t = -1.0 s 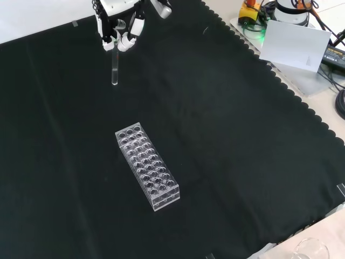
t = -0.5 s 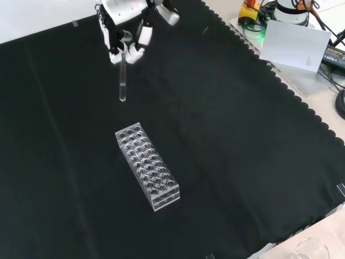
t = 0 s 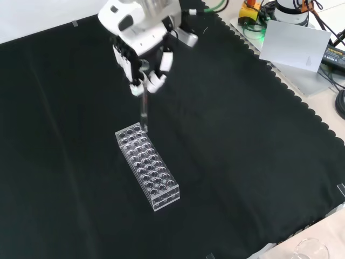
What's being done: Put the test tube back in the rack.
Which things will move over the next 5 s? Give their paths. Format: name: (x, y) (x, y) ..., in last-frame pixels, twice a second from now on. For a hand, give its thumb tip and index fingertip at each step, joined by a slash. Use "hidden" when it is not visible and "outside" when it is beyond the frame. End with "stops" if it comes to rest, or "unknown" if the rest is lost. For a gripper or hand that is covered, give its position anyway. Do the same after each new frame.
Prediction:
clear glass test tube: (144, 108) (156, 128) (161, 147) (165, 164) (165, 172) (158, 166) (160, 167) (163, 171) (163, 172) (163, 174) (163, 178)
white five-fingered robot hand: (151, 89)/(139, 91) (163, 110)/(151, 114) (168, 128)/(156, 134) (172, 147)/(161, 154) (172, 156)/(161, 164) (165, 151)/(155, 158) (166, 152)/(156, 159) (170, 156)/(159, 163) (170, 157)/(160, 165) (170, 159)/(161, 167) (170, 164)/(160, 171)

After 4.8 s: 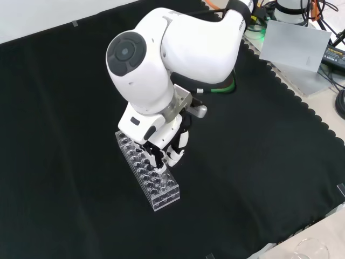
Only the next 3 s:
clear glass test tube: (163, 177) (162, 179) (161, 181) stops
white five-fingered robot hand: (171, 162)/(161, 169) (168, 166)/(158, 173) (166, 169)/(157, 177) (171, 172)/(157, 182) (179, 174)/(143, 192) (179, 164)/(137, 184) (177, 109)/(130, 126)

